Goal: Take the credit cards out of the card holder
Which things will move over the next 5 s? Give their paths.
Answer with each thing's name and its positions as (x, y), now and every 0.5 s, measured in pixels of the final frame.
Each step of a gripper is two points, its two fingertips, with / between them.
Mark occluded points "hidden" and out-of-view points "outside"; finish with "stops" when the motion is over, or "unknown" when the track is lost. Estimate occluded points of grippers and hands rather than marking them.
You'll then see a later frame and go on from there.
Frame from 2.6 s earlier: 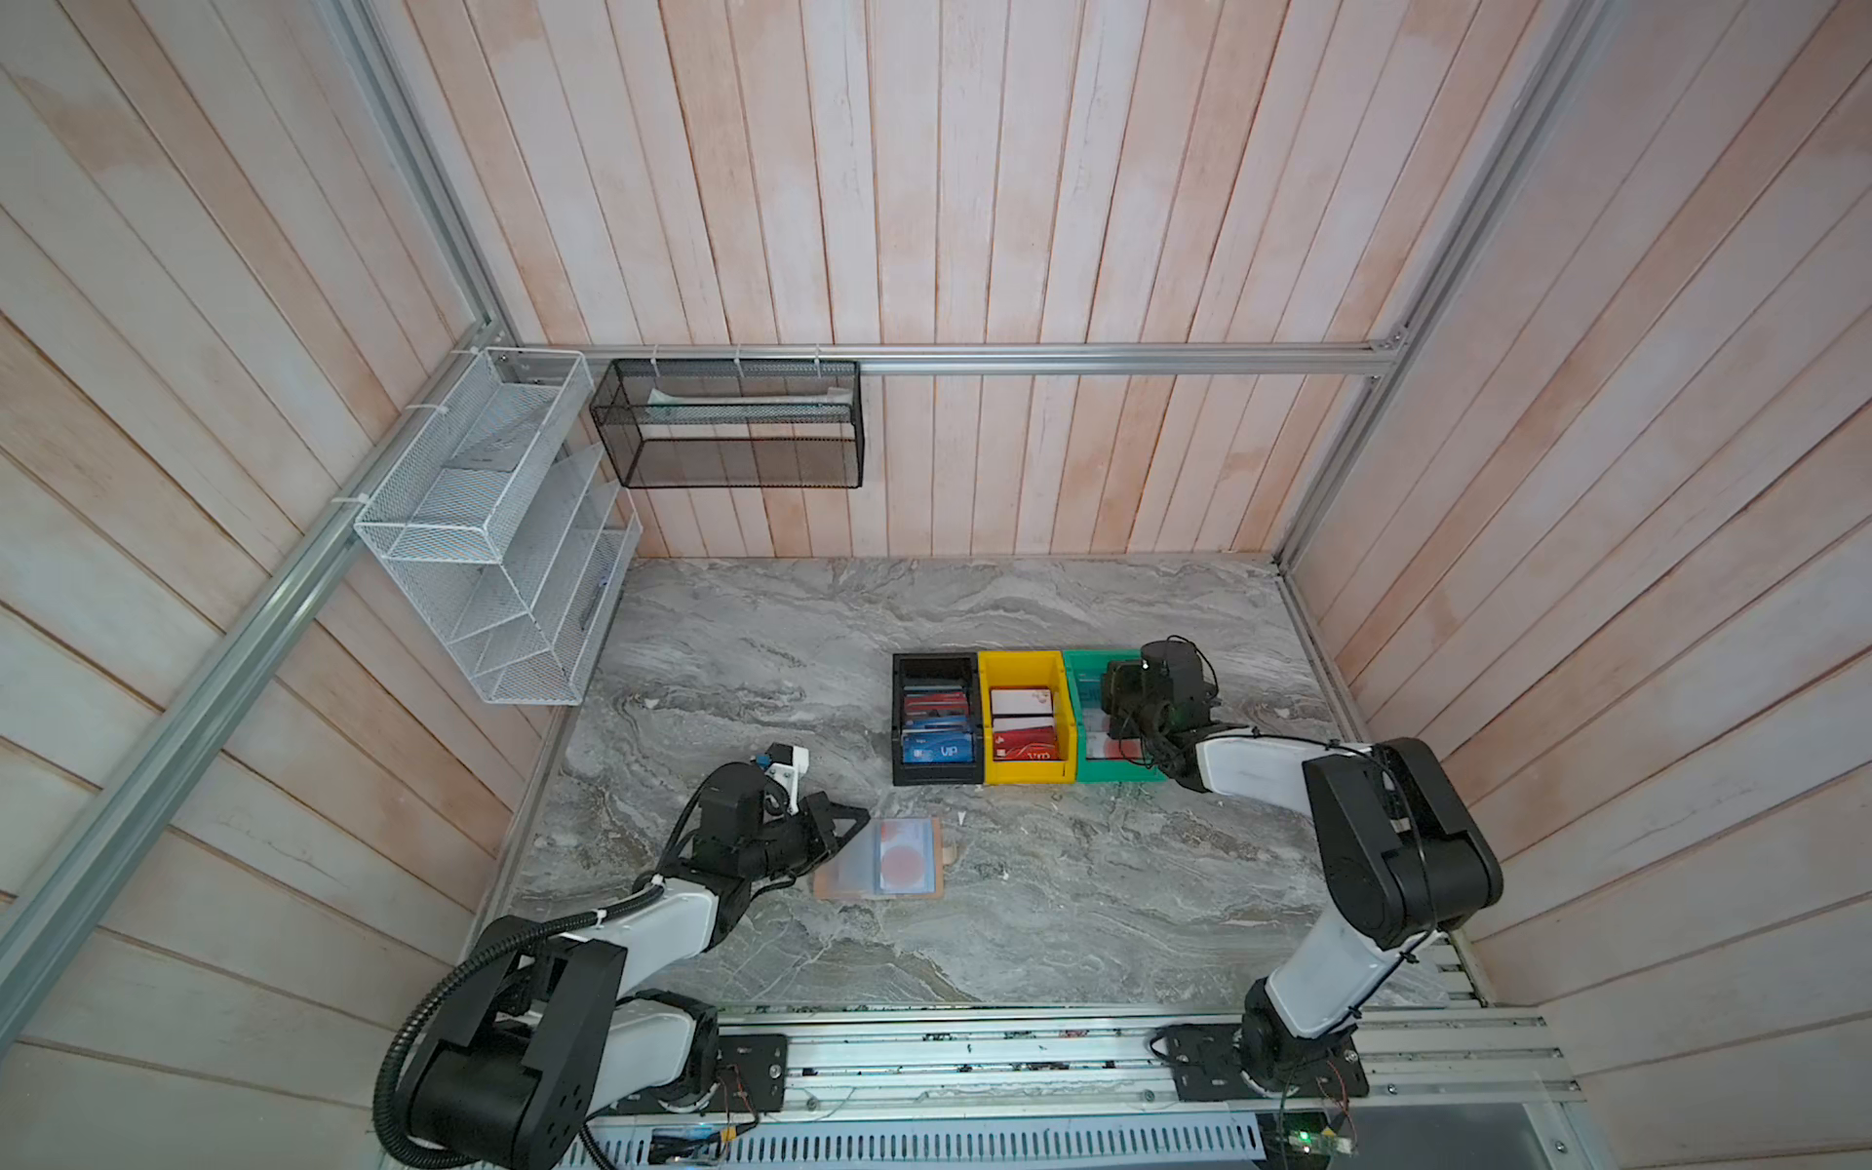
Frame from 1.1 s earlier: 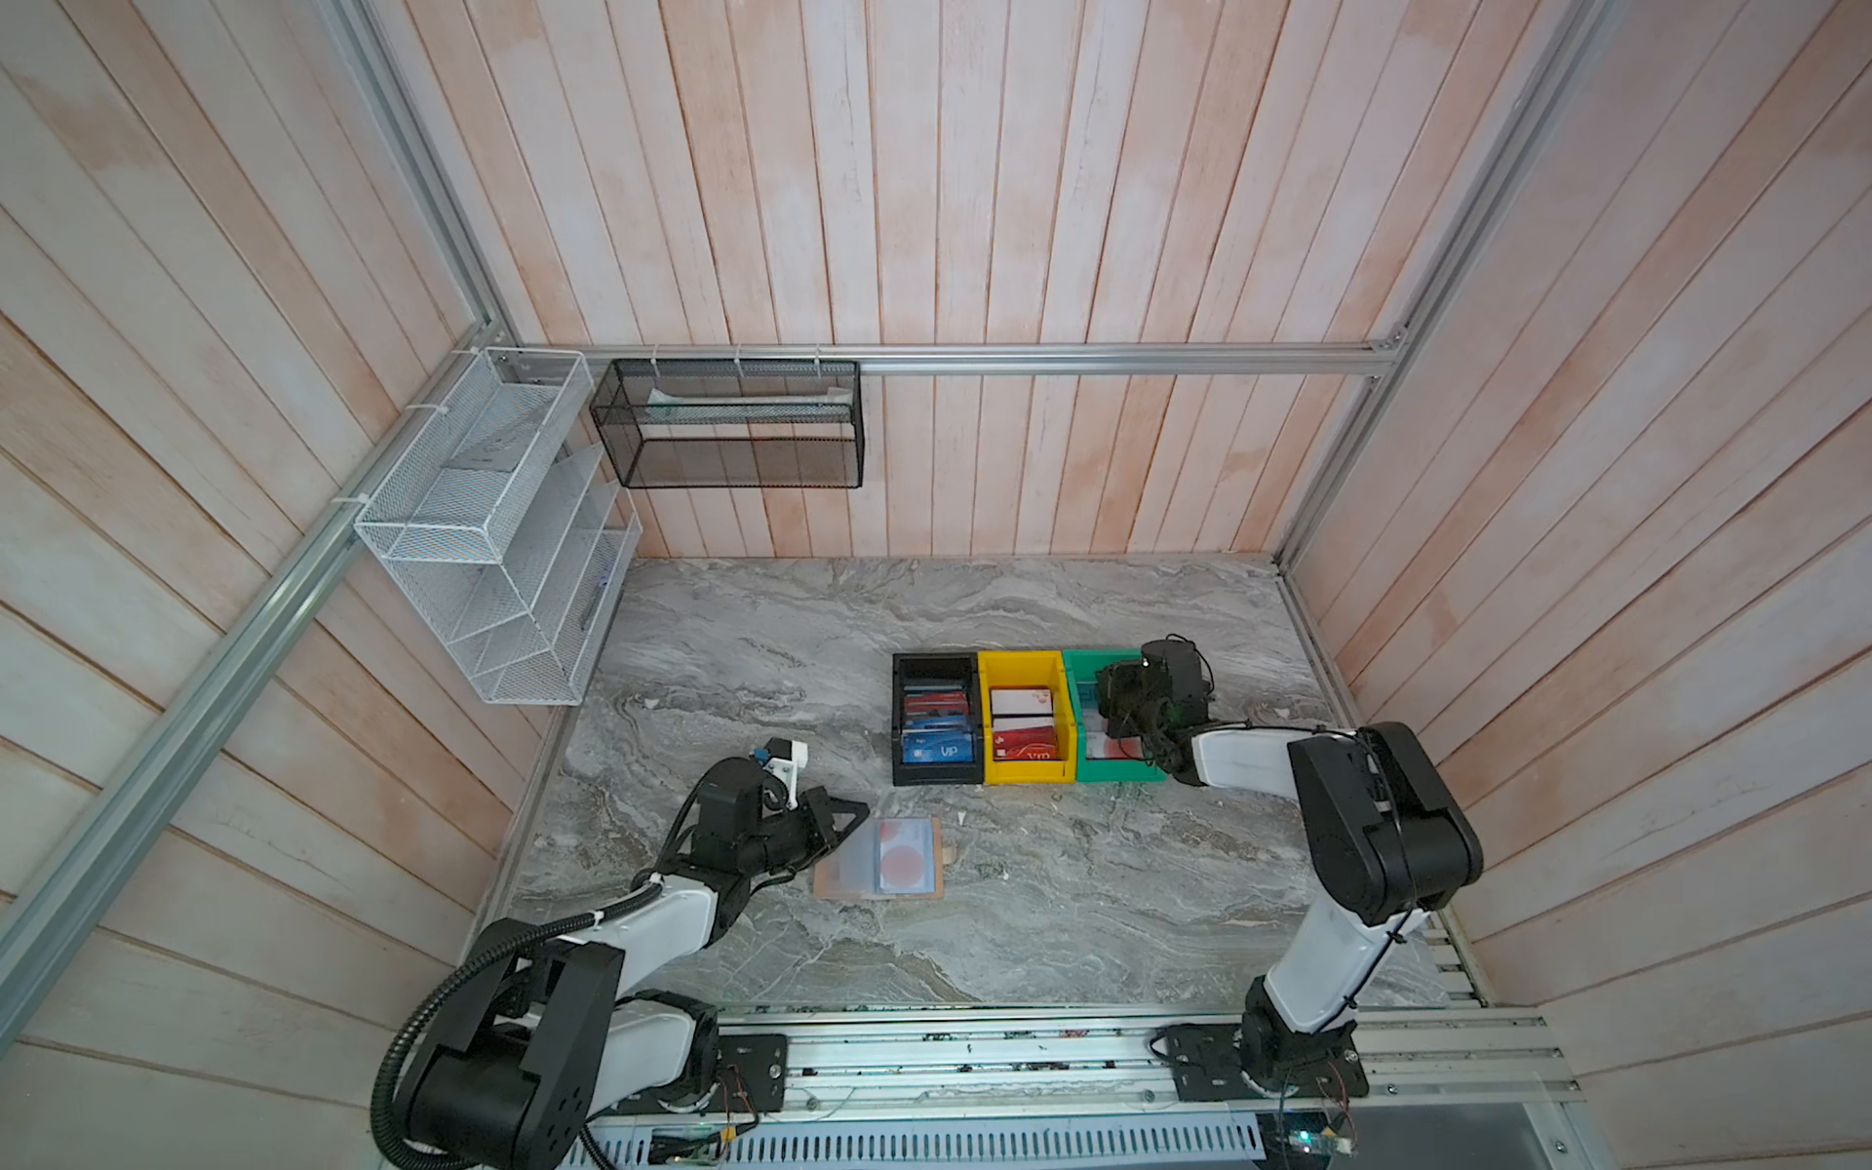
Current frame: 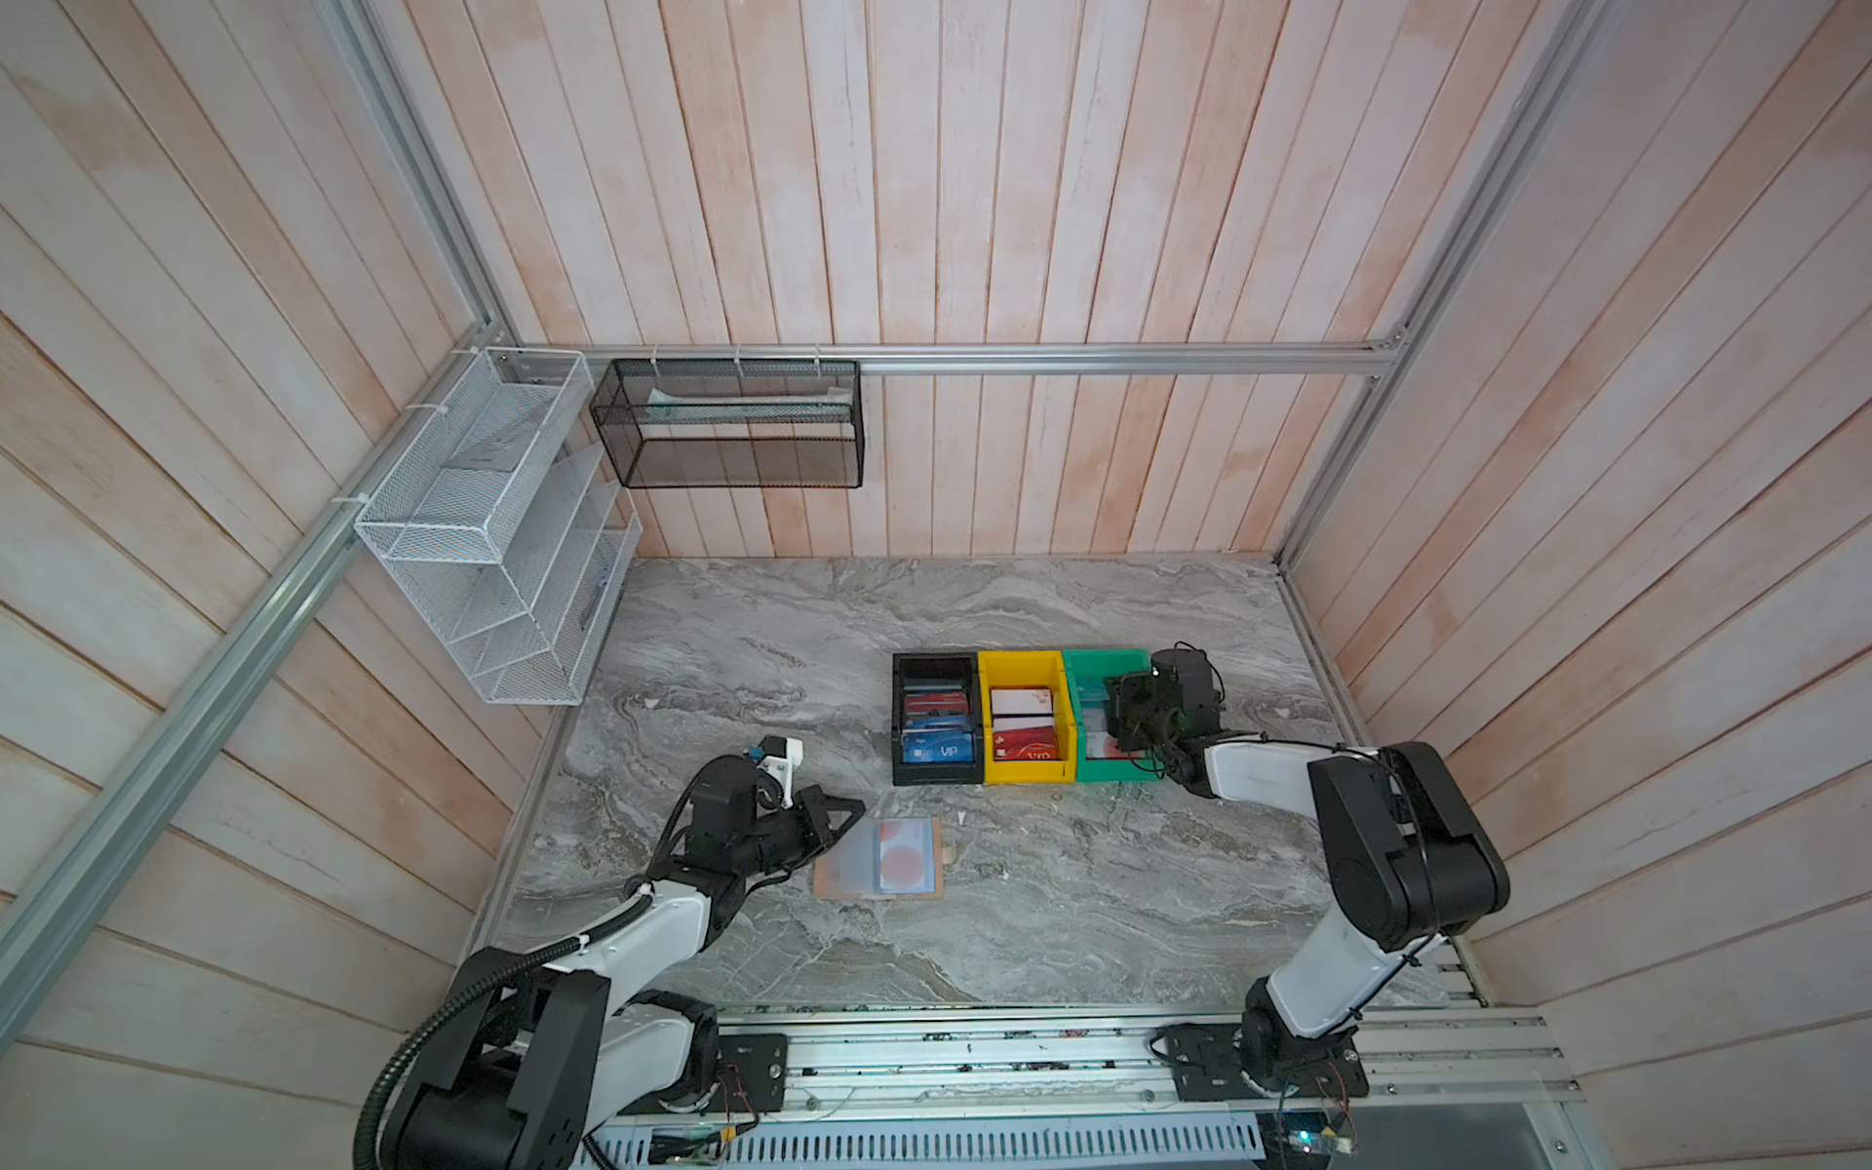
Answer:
left gripper: (866, 804)/(866, 810) (866, 804)/(866, 810) (860, 825)/(860, 831) (854, 836)/(854, 842) (847, 848)/(847, 854) (843, 857)/(843, 863) (845, 857)/(845, 863) (852, 831)/(852, 837) (864, 825)/(864, 831) (875, 845)/(875, 851) (875, 843)/(873, 851)
right gripper: (1106, 682)/(1106, 705) (1109, 684)/(1109, 708) (1091, 690)/(1094, 705) (1031, 745)/(1034, 756) (972, 799)/(975, 807) (923, 842)/(926, 848) (914, 842)/(917, 848) stops

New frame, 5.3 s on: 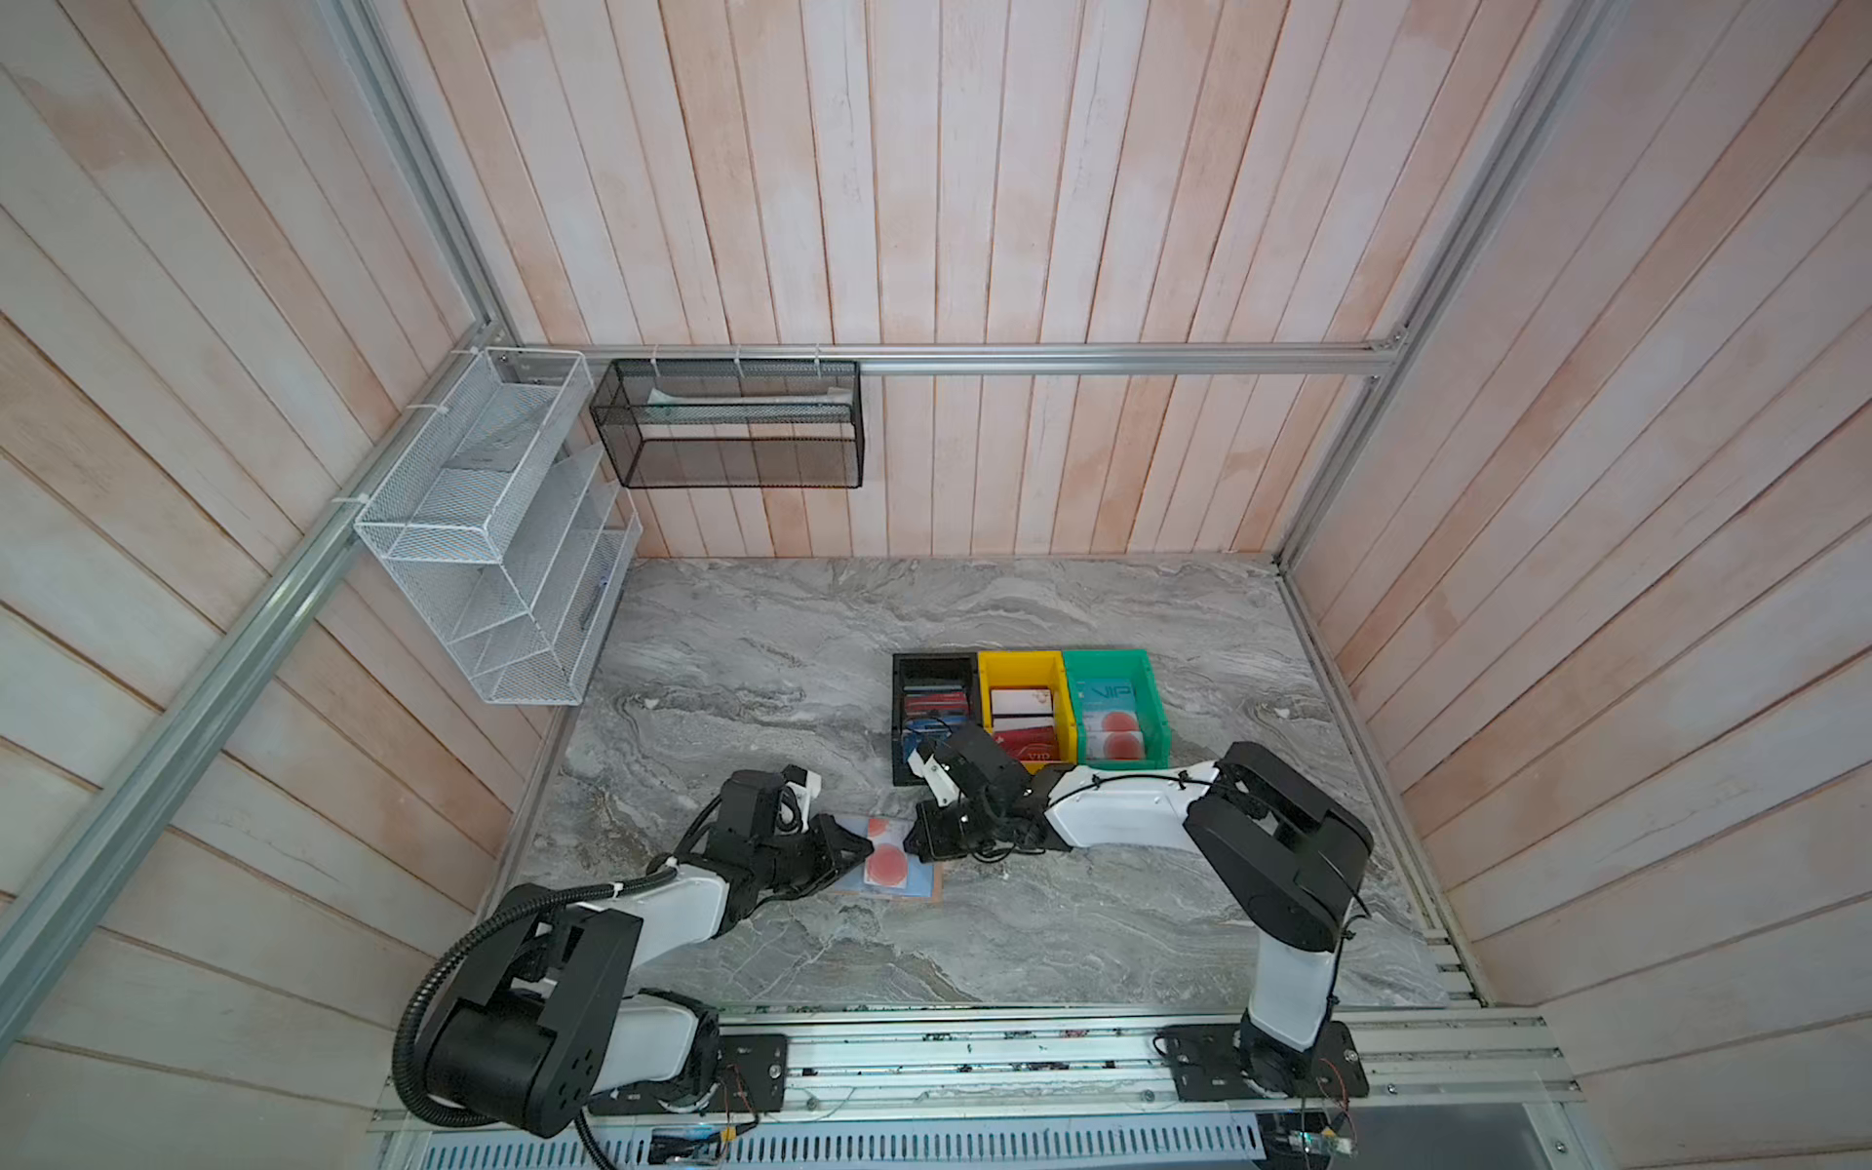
white card with red circles: (886, 854) (886, 854) (884, 854) (870, 854) (870, 831) (880, 815) (900, 814) (935, 811) (1044, 762) (1120, 749) (1145, 691)
left gripper: (875, 842)/(872, 851) (872, 840)/(872, 848) (869, 842)/(869, 848) (852, 845)/(852, 851) (855, 822)/(855, 828) (865, 807)/(865, 813) (883, 807)/(883, 813) stops
right gripper: (904, 842)/(907, 848) (904, 842)/(907, 848) (904, 842)/(907, 848) (904, 842)/(907, 848) (915, 816)/(918, 823) (920, 801)/(923, 809) (917, 807)/(918, 814) (939, 810)/(939, 816) (1047, 766)/(1047, 772) (1121, 755)/(1121, 761) (1145, 695)/(1145, 701)

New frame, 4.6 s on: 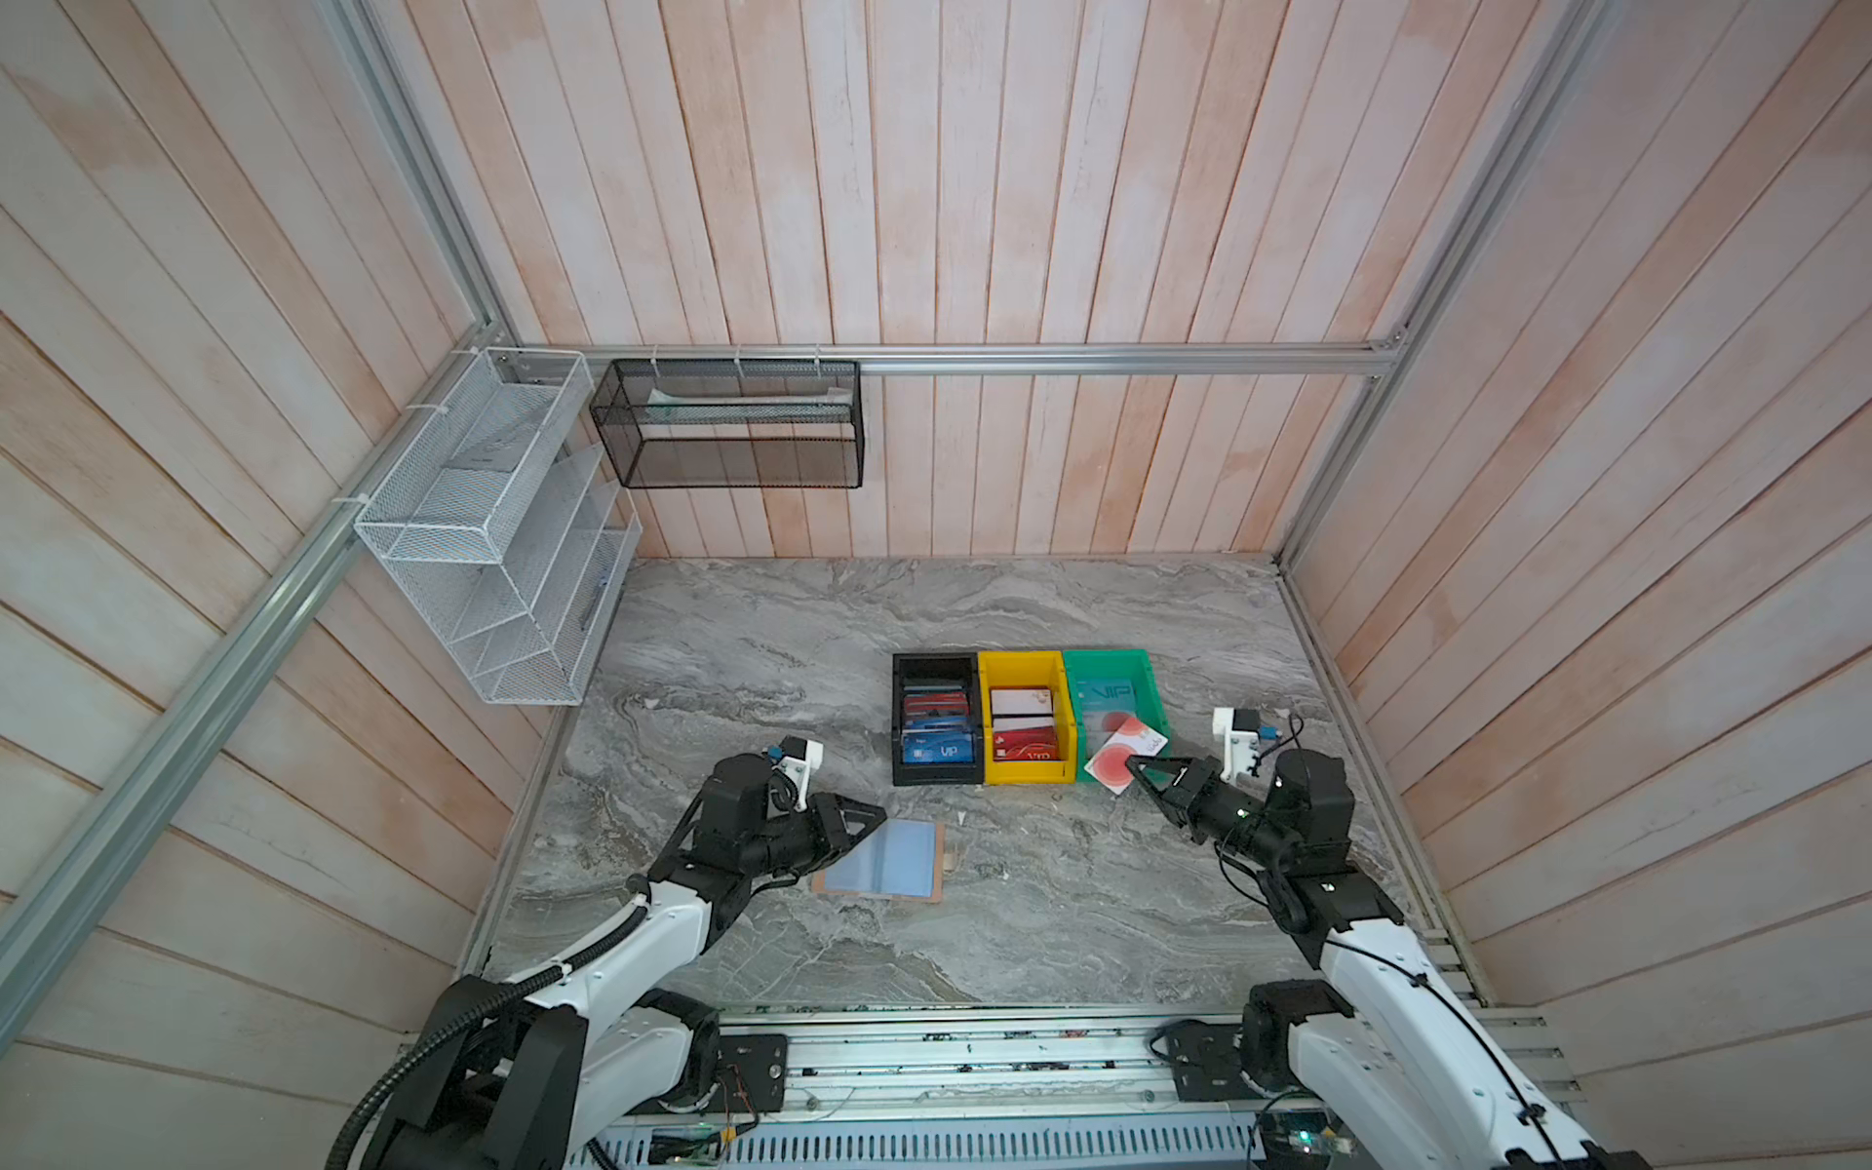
white card with red circles: (1126, 755) (1150, 676) (1147, 614) (1127, 650) (1117, 714) (1117, 726) (1115, 733) (1114, 734) (1114, 734) (1114, 734) hidden
right gripper: (1126, 760)/(1126, 766) (1150, 679)/(1150, 684) (1150, 617)/(1150, 623) (1131, 648)/(1134, 653) (1124, 702)/(1127, 708) (1113, 716)/(1116, 722) (1107, 732)/(1110, 738) (1103, 738)/(1106, 743) stops

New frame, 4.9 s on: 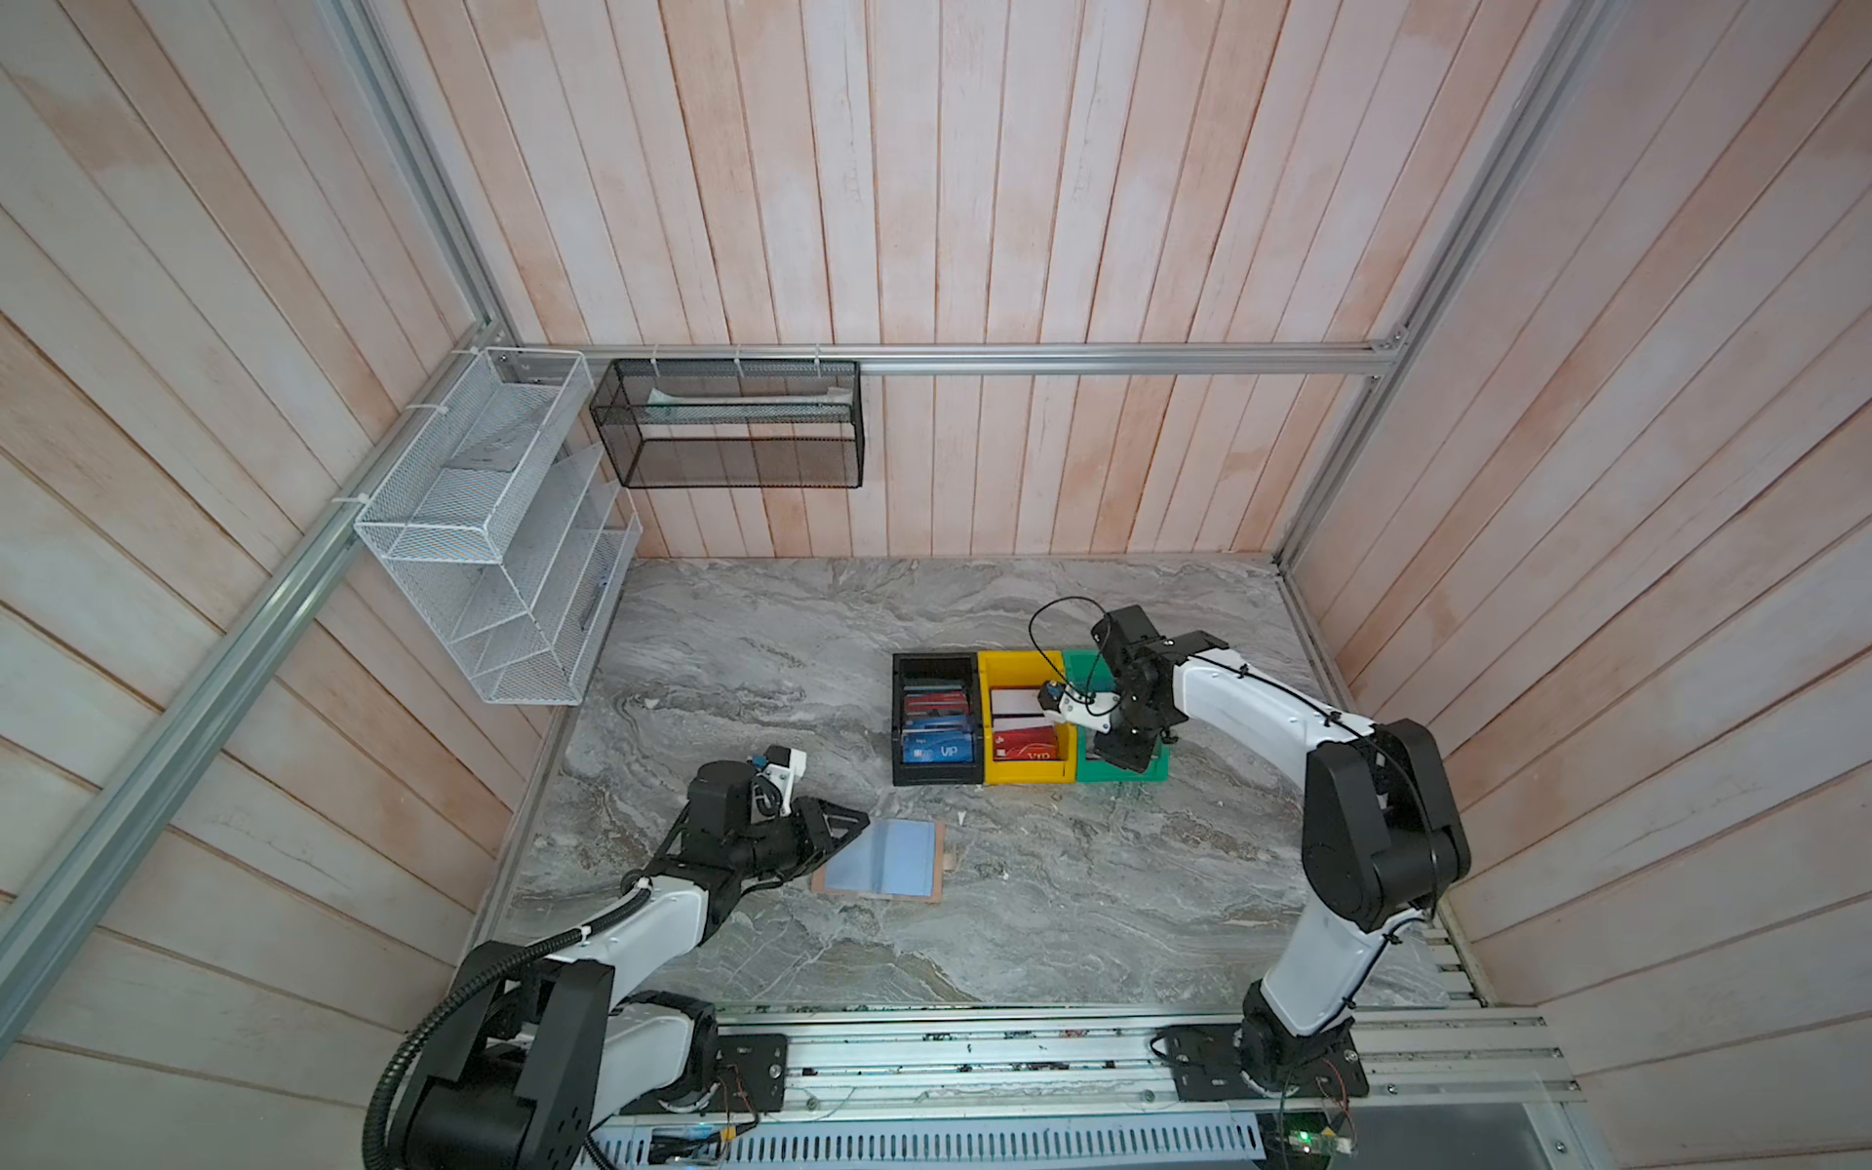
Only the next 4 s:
left gripper: (869, 816)/(869, 822) (869, 819)/(869, 825) (869, 819)/(869, 825) (850, 756)/(855, 765) (777, 694)/(786, 739) (744, 703)/(763, 756) (744, 706)/(763, 766) (759, 704)/(773, 769) (760, 702)/(775, 769)
right gripper: (1094, 743)/(1100, 755) (1100, 734)/(1106, 749) (1094, 723)/(1103, 738) (1127, 709)/(1152, 751) (1176, 716)/(1180, 776) stops

